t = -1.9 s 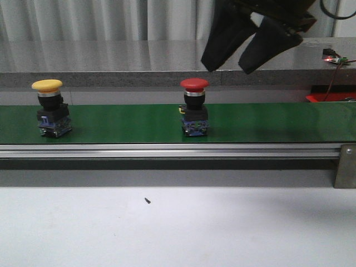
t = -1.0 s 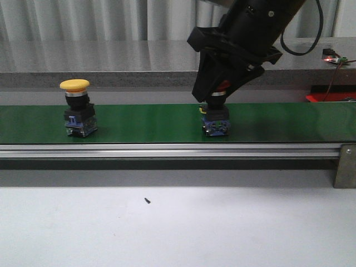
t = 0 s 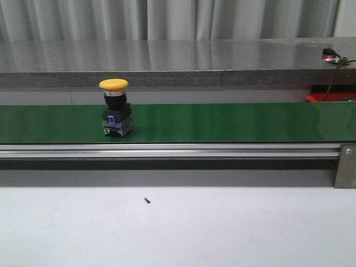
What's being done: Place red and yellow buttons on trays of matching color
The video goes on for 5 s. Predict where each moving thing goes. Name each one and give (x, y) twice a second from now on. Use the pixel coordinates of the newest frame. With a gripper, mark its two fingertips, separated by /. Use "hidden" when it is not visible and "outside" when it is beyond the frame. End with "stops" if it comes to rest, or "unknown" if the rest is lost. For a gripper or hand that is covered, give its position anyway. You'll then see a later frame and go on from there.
yellow push button: (116, 108) (133, 108) (150, 108) (165, 107) (182, 107) (199, 107) (218, 107) (236, 107) (256, 107) (274, 107) (289, 98)
robot's right gripper: outside outside outside outside outside outside outside (306, 55)/(331, 61) (275, 67)/(296, 71) (269, 97)/(289, 99) (273, 94)/(288, 96)

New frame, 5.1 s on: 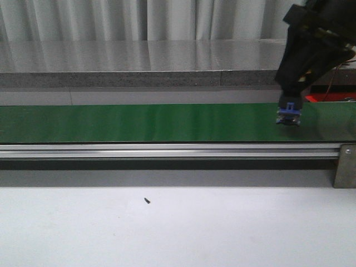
robot's right gripper: (283, 87)/(298, 88) outside outside outside outside outside outside outside stops

